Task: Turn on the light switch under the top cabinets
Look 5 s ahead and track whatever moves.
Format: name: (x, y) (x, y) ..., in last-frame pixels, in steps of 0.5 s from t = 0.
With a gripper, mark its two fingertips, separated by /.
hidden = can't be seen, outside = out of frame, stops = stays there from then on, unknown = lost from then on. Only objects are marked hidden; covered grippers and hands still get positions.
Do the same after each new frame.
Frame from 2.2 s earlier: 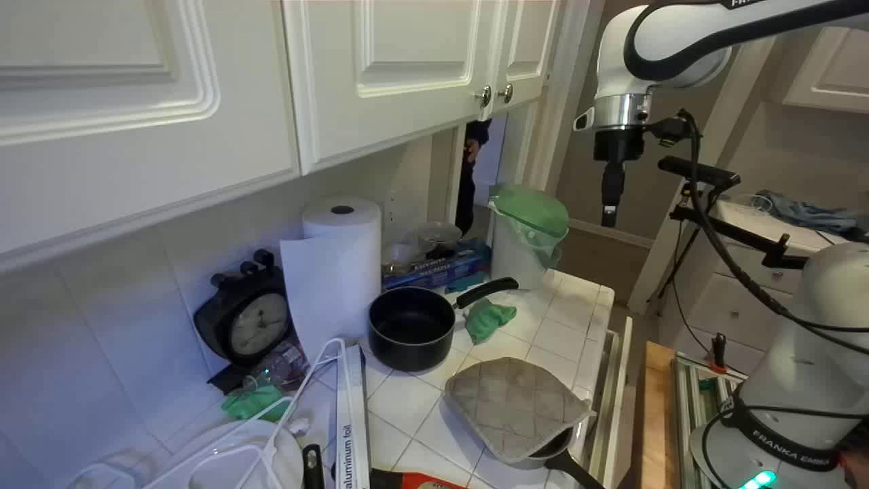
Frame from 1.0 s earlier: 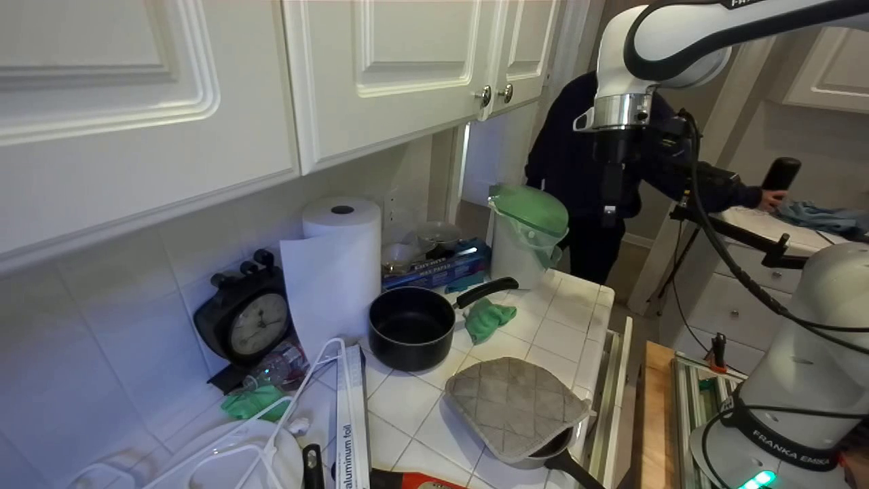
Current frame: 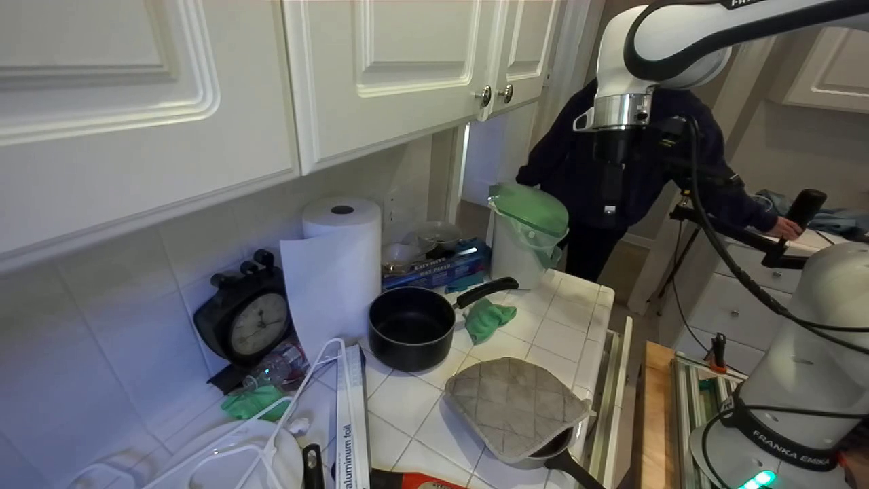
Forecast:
gripper: (611, 219)/(608, 226) (601, 219)/(599, 230) (561, 227)/(560, 247) (532, 229)/(538, 255) (530, 231)/(537, 258) (521, 222)/(533, 252) (489, 210)/(505, 241) (460, 177)/(472, 211) (457, 199)/(466, 232) (457, 200)/(465, 233) (441, 193)/(446, 225)

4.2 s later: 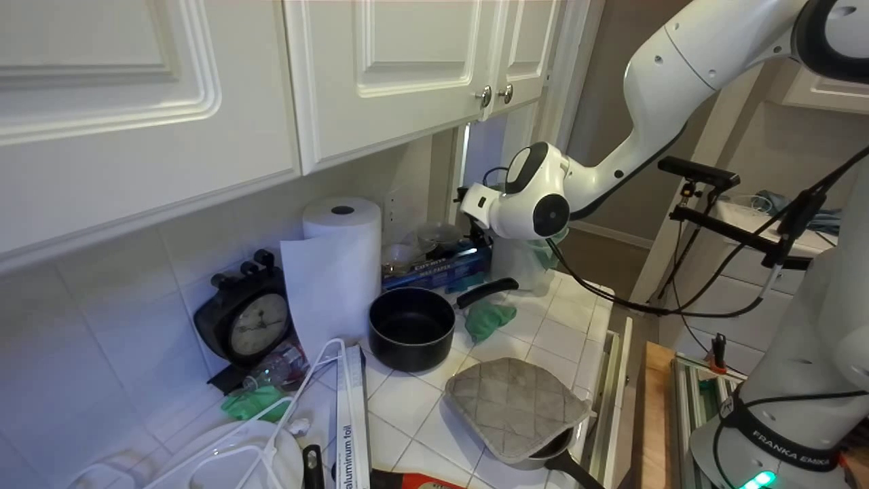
gripper: (457, 200)/(466, 233) (453, 198)/(460, 230) (425, 190)/(430, 222) (414, 189)/(419, 220) (416, 187)/(422, 217) (413, 185)/(419, 215) (410, 183)/(415, 213) (412, 187)/(415, 216) (406, 186)/(408, 215) (402, 187)/(404, 215) (399, 188)/(401, 214)

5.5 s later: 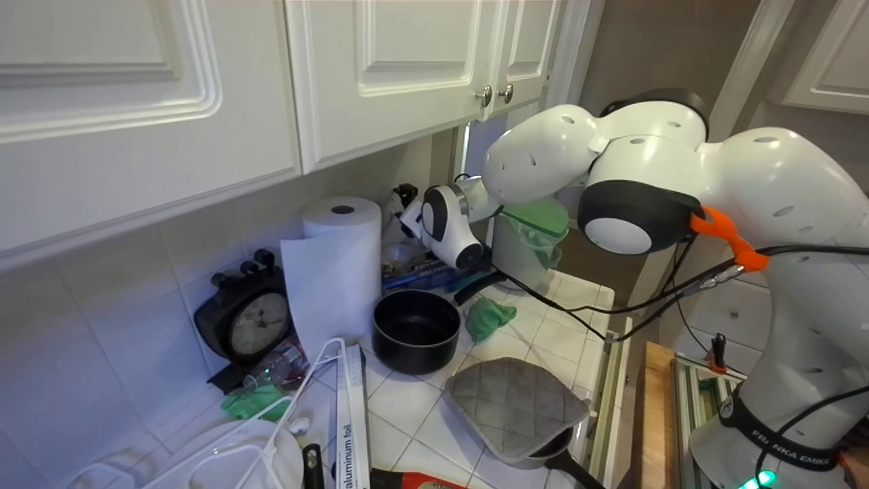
gripper: (396, 190)/(397, 212) (395, 190)/(396, 210) (395, 194)/(396, 208) (375, 197)/(379, 227) (367, 193)/(377, 224) (379, 184)/(392, 215) (385, 192)/(401, 223) (419, 194)/(435, 224) (434, 191)/(450, 223) (437, 191)/(455, 225) (448, 201)/(468, 238)

